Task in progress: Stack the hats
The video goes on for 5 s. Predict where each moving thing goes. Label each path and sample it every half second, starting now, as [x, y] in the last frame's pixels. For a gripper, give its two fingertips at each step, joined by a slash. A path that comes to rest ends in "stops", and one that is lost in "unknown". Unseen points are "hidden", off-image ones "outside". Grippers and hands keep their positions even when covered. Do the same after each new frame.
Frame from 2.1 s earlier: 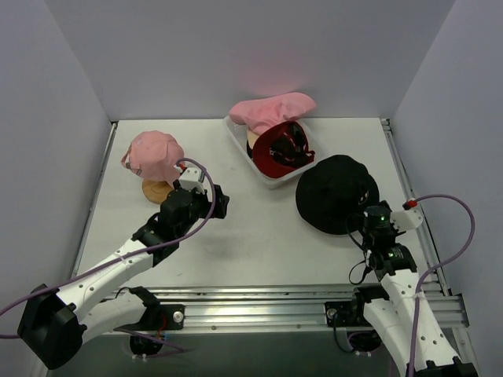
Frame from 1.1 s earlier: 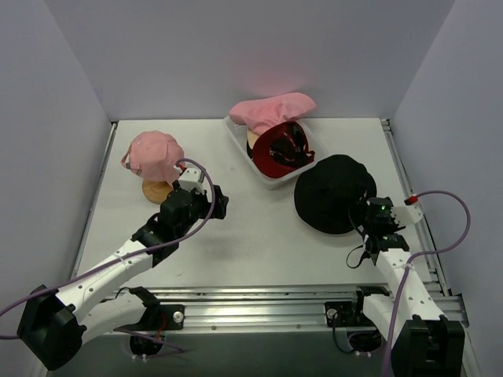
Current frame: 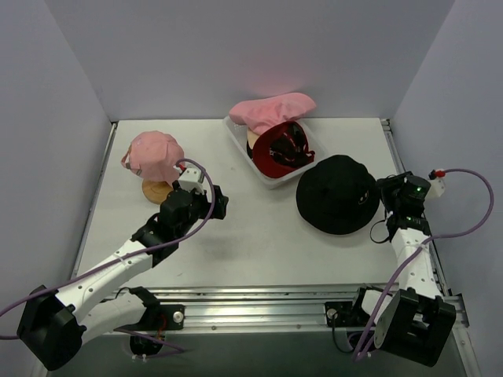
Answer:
red baseball cap: [282, 149] [282, 149] [282, 149] [282, 149] [282, 149] [282, 149] [282, 141] [275, 128] [255, 144] [245, 165] [246, 177]
robot's left gripper: [203, 194]/[227, 198] [202, 194]/[227, 198] [203, 194]/[227, 198] [217, 189]/[243, 196] [236, 160]/[260, 166] [245, 149]/[264, 154] [262, 150]/[262, 150] [251, 127]/[251, 127] [224, 155]/[224, 155] [219, 176]/[219, 176] [211, 182]/[211, 182]
robot's right gripper: [379, 181]/[384, 189] [365, 203]/[370, 211] [397, 190]/[402, 201] [362, 138]/[373, 144] [342, 167]/[356, 169] [339, 189]/[353, 188] [336, 191]/[350, 190] [336, 188]/[350, 188] [274, 174]/[288, 169] [210, 216]/[222, 201] [218, 206]/[224, 199]

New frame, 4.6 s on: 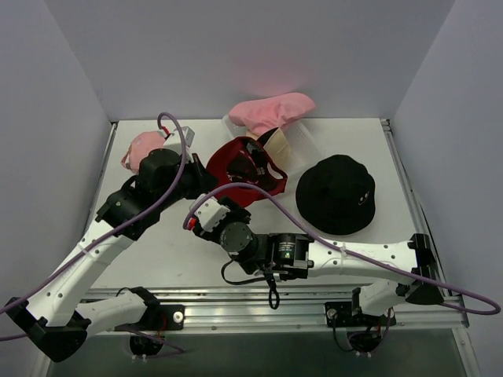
red baseball cap: [244, 170] [247, 179] [244, 190] [235, 212] [231, 225] [228, 226] [230, 221] [233, 212] [239, 202] [234, 206] [227, 214]
robot's left gripper: [216, 179]/[216, 179] [210, 184]/[210, 184] [163, 175]/[182, 176] [194, 222]/[207, 228] [194, 230]/[207, 238] [199, 228]/[212, 231] [213, 228]/[217, 229] [199, 210]/[199, 210] [201, 215]/[201, 215] [175, 215]/[190, 220] [199, 224]/[213, 230]
robot's right gripper: [210, 213]/[222, 199] [219, 204]/[221, 202] [251, 188]/[254, 186] [271, 227]/[272, 224] [258, 232]/[259, 228] [251, 227]/[253, 224] [250, 227]/[251, 224] [267, 221]/[269, 218] [266, 214]/[268, 211] [257, 205]/[259, 202] [254, 223]/[255, 219]

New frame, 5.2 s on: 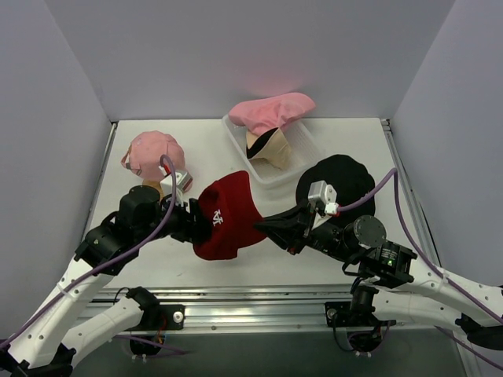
red baseball cap: [226, 218] [224, 213] [218, 199] [190, 134] [171, 117] [162, 112] [167, 112] [168, 112] [166, 115] [164, 128] [163, 138]
robot's left gripper: [202, 222]/[216, 227] [198, 220]/[198, 220] [186, 219]/[201, 225] [141, 153]/[170, 154] [130, 138]/[155, 132] [111, 143]/[133, 133] [118, 145]/[126, 134] [122, 136]/[129, 126] [126, 124]/[126, 124] [113, 122]/[113, 122] [125, 130]/[125, 130]
robot's right gripper: [253, 223]/[254, 220] [259, 226]/[260, 223] [249, 207]/[251, 205] [205, 140]/[206, 137] [195, 114]/[196, 112] [197, 99]/[197, 97] [203, 96]/[203, 95] [204, 92]/[203, 91] [203, 94]/[203, 93] [201, 106]/[202, 106] [205, 122]/[206, 122]

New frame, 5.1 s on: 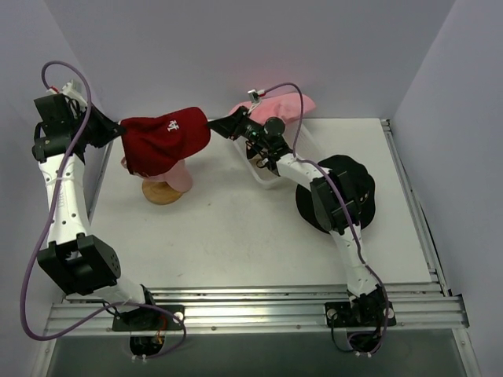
red baseball cap: [163, 141] [163, 147] [163, 153] [163, 158] stops
robot's left gripper: [124, 129]/[124, 129] [130, 129]/[130, 129] [140, 127]/[149, 121] [122, 138]/[132, 132] [120, 151]/[130, 146] [118, 157]/[127, 152] [117, 158]/[128, 153] [120, 155]/[130, 150] [119, 158]/[129, 152] [118, 161]/[128, 156] [118, 164]/[129, 159]
robot's right gripper: [206, 124]/[208, 123] [218, 126]/[223, 126] [197, 139]/[204, 137] [186, 147]/[193, 144] [184, 149]/[191, 145] [190, 152]/[196, 149] [191, 151]/[198, 148] [192, 150]/[199, 147] [193, 150]/[199, 147] [193, 156]/[199, 153] [182, 148]/[188, 143]

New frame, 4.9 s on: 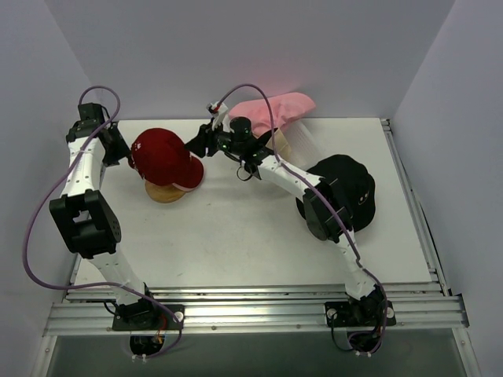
robot's left gripper: [118, 164]/[129, 159] [118, 164]/[129, 159] [117, 165]/[127, 160] [110, 155]/[124, 148] [117, 158]/[130, 150] [120, 167]/[132, 159] [120, 167]/[132, 159] [107, 159]/[128, 147] [109, 136]/[136, 124] [198, 173]/[225, 177] [222, 191]/[247, 200]
robot's right gripper: [183, 147]/[190, 142] [176, 151]/[182, 145] [182, 152]/[188, 147] [197, 160]/[203, 158] [198, 158]/[204, 157] [194, 171]/[199, 170] [191, 171]/[196, 170] [195, 169]/[201, 167] [208, 137]/[215, 134] [260, 120]/[274, 120] [275, 115]/[290, 117]

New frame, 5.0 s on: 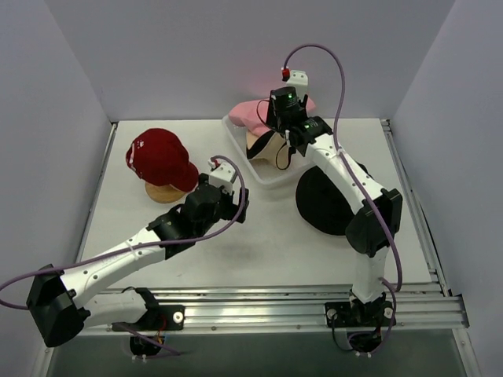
pink bucket hat: [271, 112] [271, 112] [272, 112] [273, 106] [243, 82] [241, 150] [243, 195] [243, 202] [245, 206] [240, 208] [229, 210]
robot's left gripper: [222, 191]/[247, 200] [215, 189]/[241, 198] [215, 190]/[241, 198] [216, 190]/[242, 199] [214, 176]/[242, 186] [194, 185]/[220, 200] [199, 208]/[223, 221] [205, 208]/[228, 221] [225, 210]/[225, 210] [224, 194]/[224, 194] [222, 190]/[222, 190]
robot's right gripper: [275, 115]/[290, 117] [283, 106]/[299, 109] [277, 110]/[294, 111] [288, 105]/[290, 105] [264, 73]/[267, 72] [265, 148]/[267, 146] [265, 181]/[268, 180] [269, 183]/[271, 181] [257, 183]/[261, 181] [257, 188]/[273, 179] [264, 189]/[278, 181]

